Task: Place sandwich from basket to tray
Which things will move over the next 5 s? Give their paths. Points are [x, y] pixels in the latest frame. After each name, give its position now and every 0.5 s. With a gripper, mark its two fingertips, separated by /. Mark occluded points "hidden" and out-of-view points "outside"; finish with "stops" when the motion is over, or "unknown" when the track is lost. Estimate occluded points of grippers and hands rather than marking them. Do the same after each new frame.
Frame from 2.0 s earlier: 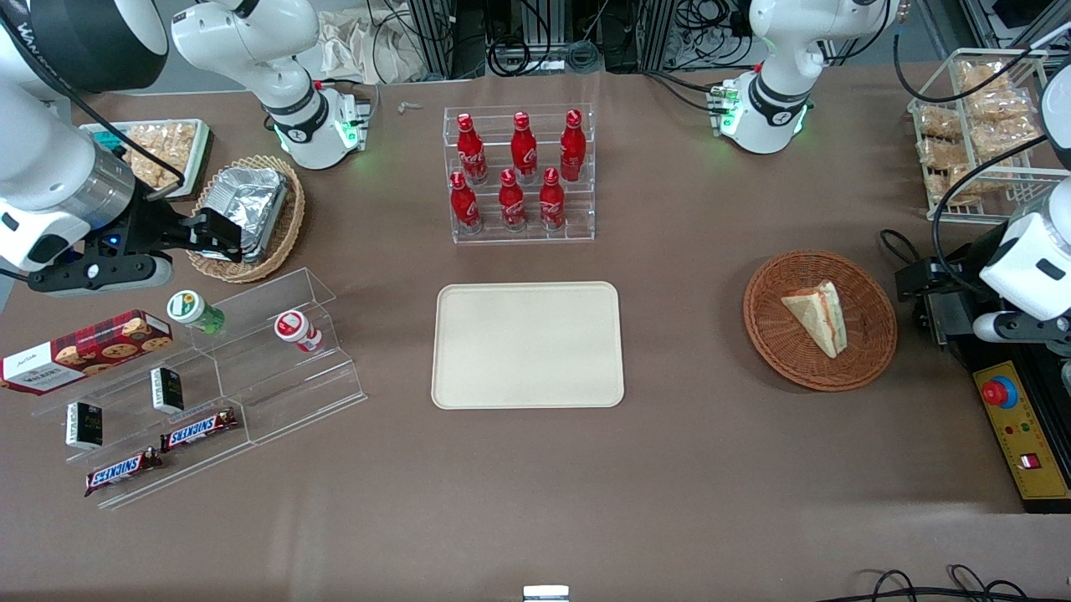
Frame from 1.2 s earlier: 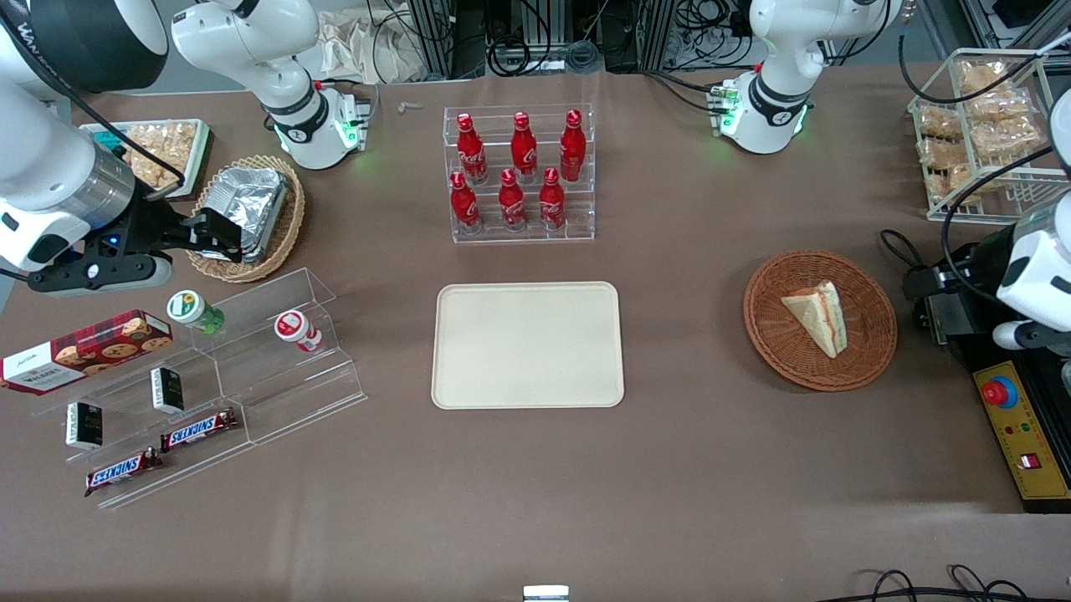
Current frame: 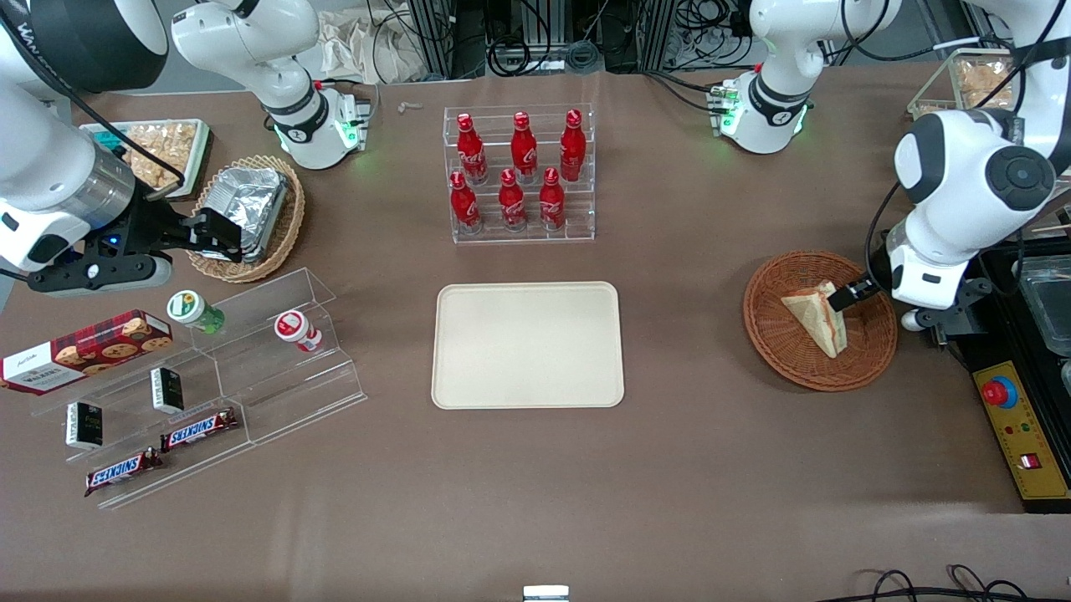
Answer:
triangular sandwich: [818, 316] [818, 316] [818, 316] [818, 316] [816, 318] [814, 317] [806, 297] [779, 262] [695, 283] [648, 309] [624, 312]
gripper: [836, 308]/[877, 284] [820, 318]/[857, 294] [809, 322]/[844, 299] [800, 322]/[833, 300] [799, 316]/[816, 305] [803, 313]/[813, 306] [805, 281]/[815, 277] [781, 230]/[795, 230] [679, 244]/[692, 246] [635, 279]/[647, 280] [620, 276]/[631, 277]

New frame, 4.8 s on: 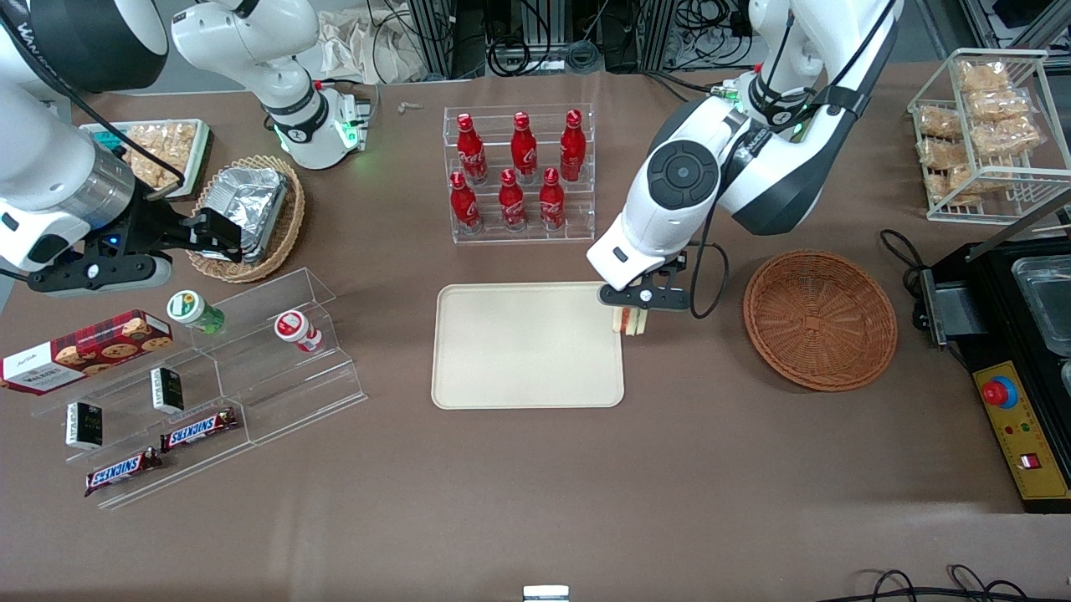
triangular sandwich: [631, 308] [611, 320] [597, 334] [593, 344] [594, 350] stops
gripper: [626, 274]/[637, 275] [606, 289]/[618, 290] [593, 306]/[604, 308] [597, 321]/[607, 322] [590, 332]/[600, 332] [584, 338]/[601, 340] [573, 338]/[617, 342] [599, 349]/[648, 349] [749, 324]/[813, 327] [857, 268]/[926, 267] [915, 226]/[992, 222]

